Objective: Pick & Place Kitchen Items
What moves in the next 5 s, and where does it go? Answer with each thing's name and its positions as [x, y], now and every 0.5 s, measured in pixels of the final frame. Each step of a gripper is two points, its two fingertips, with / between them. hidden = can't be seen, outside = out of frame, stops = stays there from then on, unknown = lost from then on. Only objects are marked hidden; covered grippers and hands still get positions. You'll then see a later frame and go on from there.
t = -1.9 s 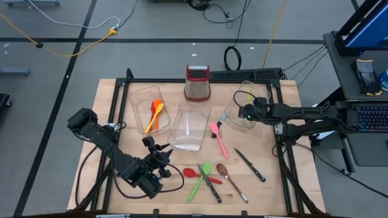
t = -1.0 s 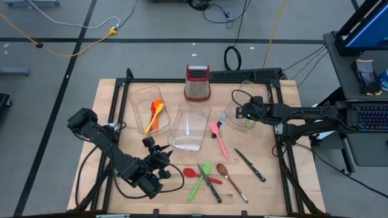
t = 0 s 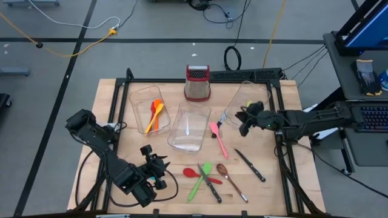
robot's left gripper: [167, 156]/[169, 161] [160, 163]/[163, 168] [140, 168]/[145, 170] [144, 175]/[148, 179] [146, 173]/[148, 179] [145, 172]/[146, 177] [146, 171]/[146, 176] [148, 175]/[148, 177] [149, 178]/[149, 178] [151, 179]/[151, 179] [152, 176]/[152, 176]
robot's right gripper: [235, 115]/[236, 113] [230, 126]/[230, 124] [229, 130]/[230, 127] stops

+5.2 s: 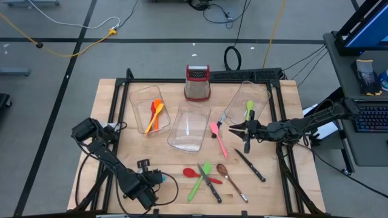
blue spatula: [145, 179] [145, 181] [146, 182] [151, 180] [158, 174] [165, 168] [167, 167] [167, 167] [170, 165] [171, 162] [171, 161]
robot's left gripper: [152, 176]/[152, 177] [150, 179]/[152, 185] [146, 176]/[148, 184] [147, 182]/[147, 183] [152, 170]/[152, 171] [173, 164]/[174, 164] [174, 163]/[174, 164] [174, 163]/[174, 163] [179, 161]/[179, 161] [180, 157]/[180, 158] [181, 149]/[183, 153]
robot's right gripper: [229, 129]/[229, 127] [229, 129]/[229, 127] [229, 130]/[230, 128] [230, 129]/[230, 127] [230, 138]/[230, 135] [213, 158]/[213, 156] [195, 154]/[194, 152] [185, 155]/[185, 151] [182, 151]/[182, 147] [183, 149]/[183, 149] [185, 147]/[185, 146]

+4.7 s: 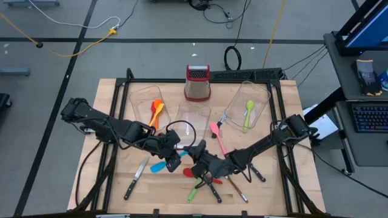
blue spatula: [170, 160] [171, 162] [171, 163] [176, 158] [185, 150] [184, 153] [182, 154] [181, 155] [181, 156] [180, 151] [176, 143]
robot's left gripper: [180, 155]/[181, 156] [182, 143]/[184, 149] [164, 126]/[166, 135] [151, 134]/[153, 144] [164, 146]/[166, 157] [182, 149]/[182, 160] [187, 142]/[186, 153] [188, 143]/[187, 154] [188, 146]/[186, 157] [195, 143]/[194, 152] [193, 147]/[193, 147]
robot's right gripper: [184, 147]/[184, 147] [186, 144]/[186, 143] [184, 150]/[183, 149] [186, 157]/[186, 156] [187, 151]/[187, 150] [186, 154]/[186, 153] [186, 156]/[186, 155] [186, 155]/[186, 154] stops

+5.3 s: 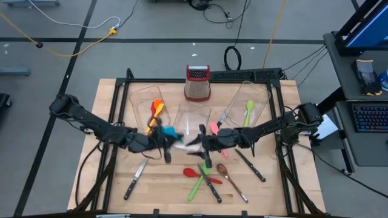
blue spatula: [172, 135] [150, 110] [150, 107] [151, 110] [152, 113] [153, 113] stops
robot's left gripper: [185, 134]/[185, 135] [162, 110]/[162, 110] [155, 109]/[155, 109] [154, 114]/[155, 114] [151, 117]/[151, 117] [152, 120]/[152, 120] [151, 119]/[153, 120] [150, 118]/[154, 120] [151, 114]/[155, 117] [157, 120]/[159, 125] [157, 127]/[158, 134]
robot's right gripper: [187, 156]/[186, 149] [189, 163]/[188, 155] [190, 163]/[188, 156] [190, 163]/[188, 156] [190, 163]/[188, 156] [190, 163]/[188, 156] [190, 163]/[188, 156] [190, 163]/[188, 156] [191, 163]/[190, 156] [202, 163]/[201, 157] [216, 152]/[217, 146]

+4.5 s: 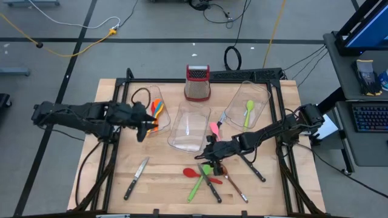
pink spatula: [218, 139] [218, 139] [218, 139] [218, 139] [218, 139] [219, 139] [220, 139] [219, 138] [213, 140] [201, 157] [198, 158]
robot's left gripper: [157, 120]/[159, 125] [157, 127]/[158, 134] [157, 135]/[157, 141] [152, 135]/[151, 142] [151, 135]/[150, 142] [151, 136]/[150, 143] [151, 136]/[150, 143] [151, 136]/[150, 143] [152, 136]/[150, 142] [162, 146]/[160, 152] [171, 155]/[169, 162]
robot's right gripper: [202, 163]/[201, 157] [216, 152]/[217, 146] [220, 146]/[222, 140] [223, 144]/[226, 139] [219, 142]/[223, 137] [218, 143]/[222, 139] [219, 144]/[222, 140] [220, 140]/[220, 139] [214, 142]/[214, 141] [202, 160]/[202, 159] [197, 162]/[196, 160]

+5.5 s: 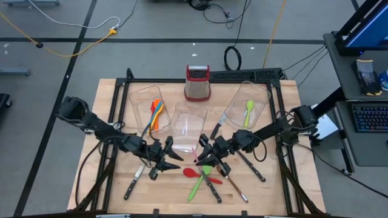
pink spatula: [196, 159] [198, 160] [198, 160] [198, 160] [198, 160] [197, 161] [196, 161] [197, 162] [199, 159] [199, 155] [195, 150]
robot's left gripper: [183, 161]/[180, 168] [198, 162]/[195, 169] [199, 165]/[195, 172] [200, 160]/[197, 167] [201, 161]/[197, 168] [200, 164]/[196, 171] [202, 163]/[199, 169] [199, 168]/[199, 169] [200, 168]/[200, 168] [198, 160]/[198, 161] [188, 154]/[188, 154]

